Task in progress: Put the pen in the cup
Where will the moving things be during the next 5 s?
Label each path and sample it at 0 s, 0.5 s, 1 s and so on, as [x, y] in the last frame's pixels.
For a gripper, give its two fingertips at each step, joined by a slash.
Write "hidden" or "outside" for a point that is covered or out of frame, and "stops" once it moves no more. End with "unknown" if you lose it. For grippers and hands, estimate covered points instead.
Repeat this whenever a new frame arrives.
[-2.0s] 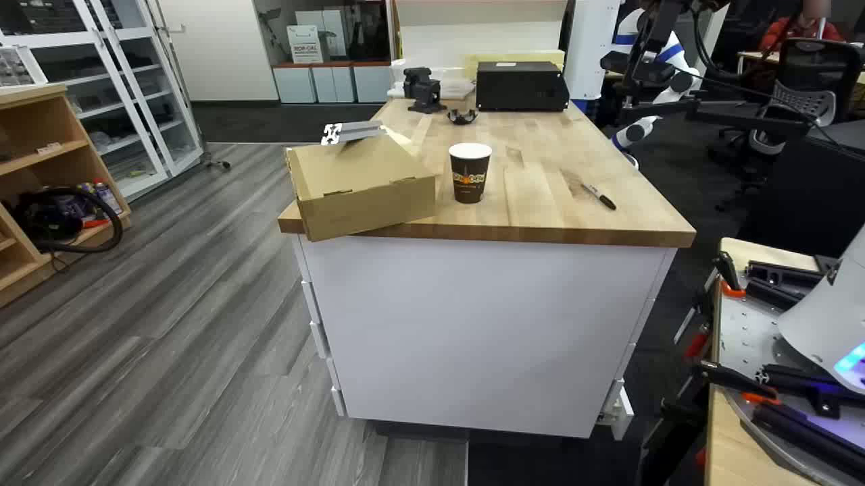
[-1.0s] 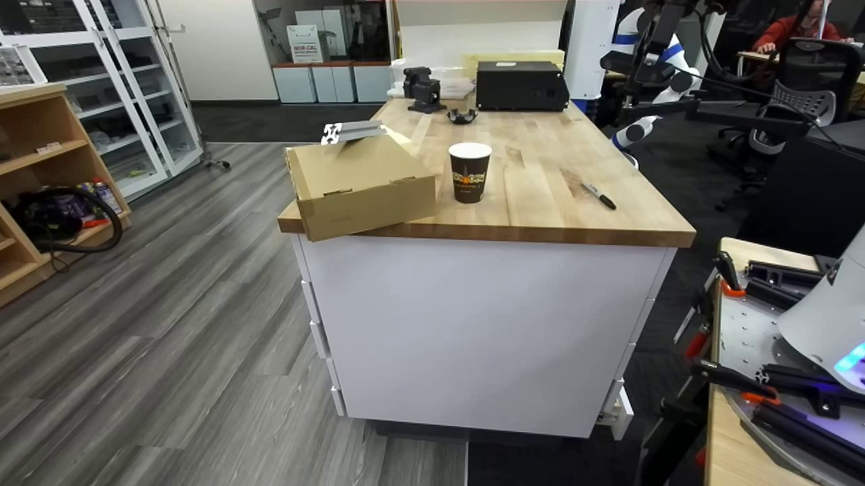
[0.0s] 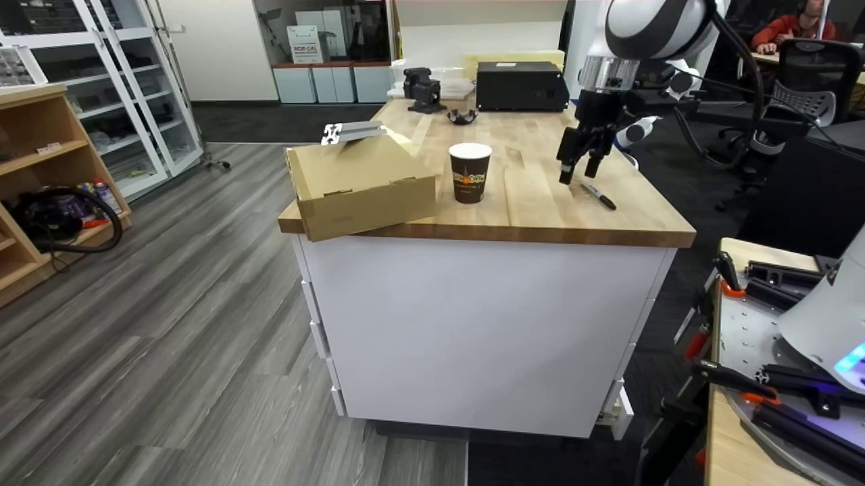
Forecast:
black-capped grey marker pen: [599, 196] [599, 196] [599, 196] [599, 196] [599, 196] [599, 196] [599, 196] [599, 196] [602, 195] [606, 191] [589, 175]
gripper: [588, 175]/[566, 182] [585, 167]/[558, 180] [609, 158]/[575, 169] [615, 162]/[580, 166] [610, 167]/[576, 170] [607, 180]/[574, 184] [598, 191]/[579, 193] [589, 190]/[585, 190] [590, 190]/[586, 191] [598, 187]/[594, 188] [581, 167]/[577, 169]

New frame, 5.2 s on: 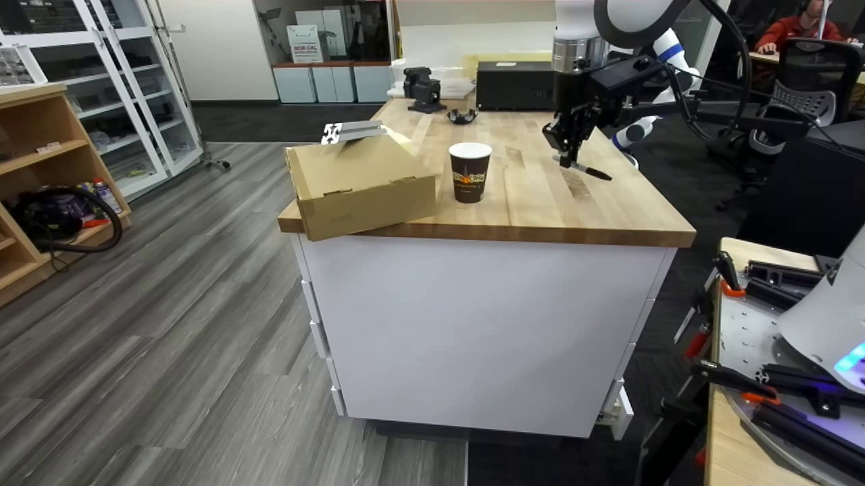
black-capped grey marker pen: [582, 169] [572, 158] [562, 147] [551, 137] [536, 135] [513, 135] [501, 134] [492, 130] [481, 127] [468, 126] [464, 126]
gripper: [569, 163]/[565, 165] [556, 153]/[552, 155] [547, 142]/[543, 144] [538, 130]/[534, 133] [524, 129]/[520, 131] [498, 130]/[495, 132] [485, 130]/[482, 133] [476, 126]/[474, 129] [467, 123]/[465, 126] [451, 121]/[449, 123] [445, 116]/[443, 119]

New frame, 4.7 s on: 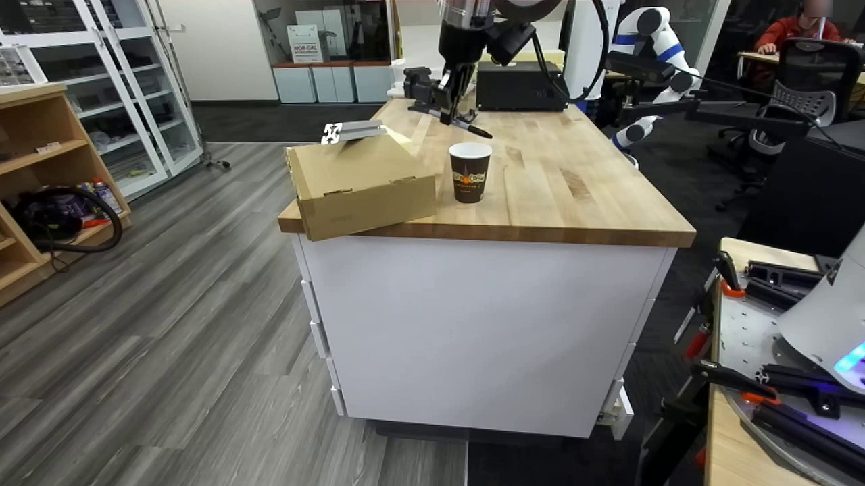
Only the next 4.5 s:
black-capped grey marker pen: [462, 126] [466, 126] [470, 126] [469, 127] [466, 131] [464, 134] [460, 135] [455, 135] [451, 132] [477, 159]

